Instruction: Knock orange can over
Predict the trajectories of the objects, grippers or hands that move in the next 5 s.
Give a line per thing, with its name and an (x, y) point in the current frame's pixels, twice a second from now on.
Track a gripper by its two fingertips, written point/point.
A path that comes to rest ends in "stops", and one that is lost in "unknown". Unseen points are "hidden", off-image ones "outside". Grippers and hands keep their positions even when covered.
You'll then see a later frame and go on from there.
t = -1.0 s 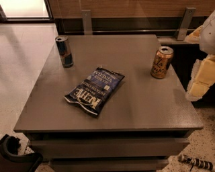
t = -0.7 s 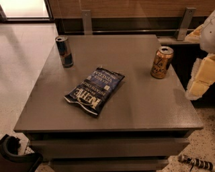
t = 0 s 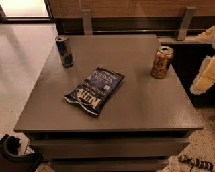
robot gripper: (195, 91)/(197, 39) (188, 84)/(201, 39) (182, 79)/(203, 39) (178, 81)/(198, 46) (175, 81)/(196, 48) (171, 79)/(192, 48) (167, 77)/(187, 49) (163, 76)/(183, 49) (160, 78)/(180, 52) (157, 73)/(173, 56) (156, 71)/(169, 58)

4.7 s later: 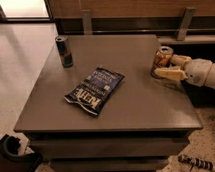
orange soda can: (162, 62) (160, 63) (159, 63) (159, 63) (159, 58) (159, 54) (158, 55) (156, 59) (154, 64) (152, 69) (152, 70)
robot gripper: (156, 72)/(170, 58) (155, 70)/(168, 59) (155, 69)/(166, 59) (155, 69)/(166, 59) (155, 64)/(165, 54) (155, 61)/(164, 49) (154, 62)/(161, 48) (153, 66)/(159, 51) (152, 71)/(156, 56) (151, 77)/(153, 61) (150, 78)/(153, 62)

